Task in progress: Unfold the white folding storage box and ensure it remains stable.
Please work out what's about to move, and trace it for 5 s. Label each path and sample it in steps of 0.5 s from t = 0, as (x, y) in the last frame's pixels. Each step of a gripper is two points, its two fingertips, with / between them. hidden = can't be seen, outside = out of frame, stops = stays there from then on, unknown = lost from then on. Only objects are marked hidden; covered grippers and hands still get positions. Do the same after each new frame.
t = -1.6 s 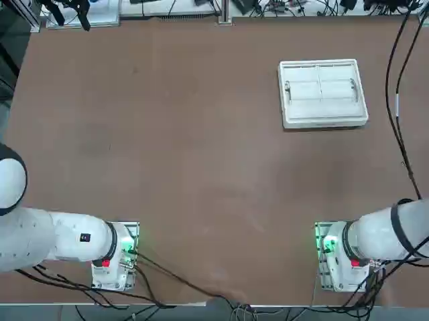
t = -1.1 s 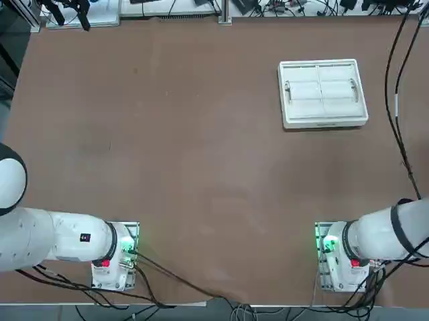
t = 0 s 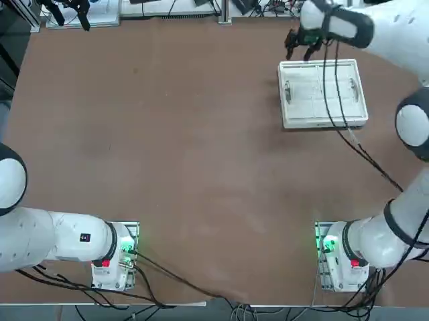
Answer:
right gripper: (288, 59)/(306, 60) (282, 71)/(299, 74) (276, 84)/(292, 88) (275, 86)/(290, 90) (272, 88)/(287, 92) (272, 90)/(287, 94) (272, 92)/(287, 95) (273, 93)/(287, 95) (275, 95)/(287, 96) (278, 95)/(286, 96) (280, 95)/(287, 95)

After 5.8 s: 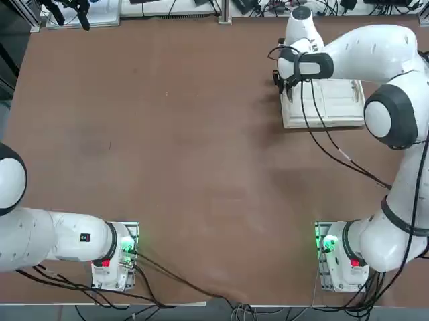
white folding storage box: (323, 93) (325, 89) (327, 86) (329, 83) (330, 81) (331, 79) stops
right gripper: (281, 94)/(288, 94) (284, 86)/(291, 86) (286, 79)/(294, 79) (289, 72)/(296, 71) (290, 68)/(298, 68) (292, 66)/(299, 66) (292, 65)/(299, 65) (292, 65)/(299, 65) (292, 64)/(299, 64) (292, 65)/(299, 65) (291, 68)/(298, 67)

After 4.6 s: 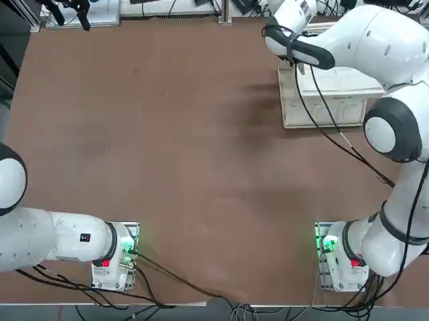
right gripper: (292, 66)/(298, 65) (291, 69)/(298, 68) (291, 66)/(298, 64) (291, 65)/(299, 64) (292, 65)/(299, 64) (292, 65)/(299, 64) (292, 65)/(299, 63) (292, 64)/(301, 61) (292, 63)/(303, 60) (294, 56)/(309, 53) (300, 45)/(315, 44)

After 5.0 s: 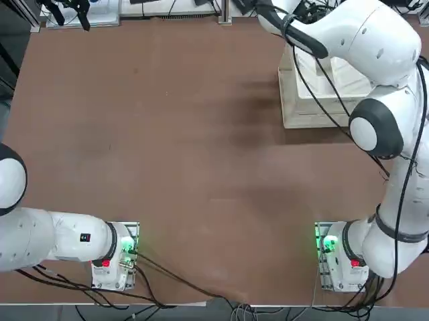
right gripper: (300, 45)/(315, 44) (307, 42)/(319, 42) (316, 44)/(325, 44) (324, 45)/(330, 45) (317, 60)/(322, 62) (309, 64)/(312, 66) (305, 65)/(308, 68) (301, 66)/(304, 70) (298, 66)/(300, 71) stops

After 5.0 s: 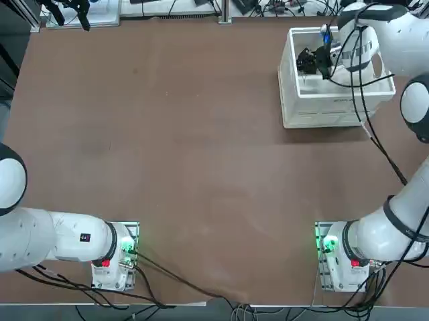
right gripper: (297, 64)/(299, 70) (301, 68)/(304, 72) (324, 76)/(328, 78) (342, 83)/(346, 84) (353, 87)/(357, 89) (356, 88)/(360, 89) (356, 88)/(360, 89) (348, 78)/(352, 79) (354, 53)/(360, 52) (356, 45)/(365, 44) (357, 33)/(371, 33)

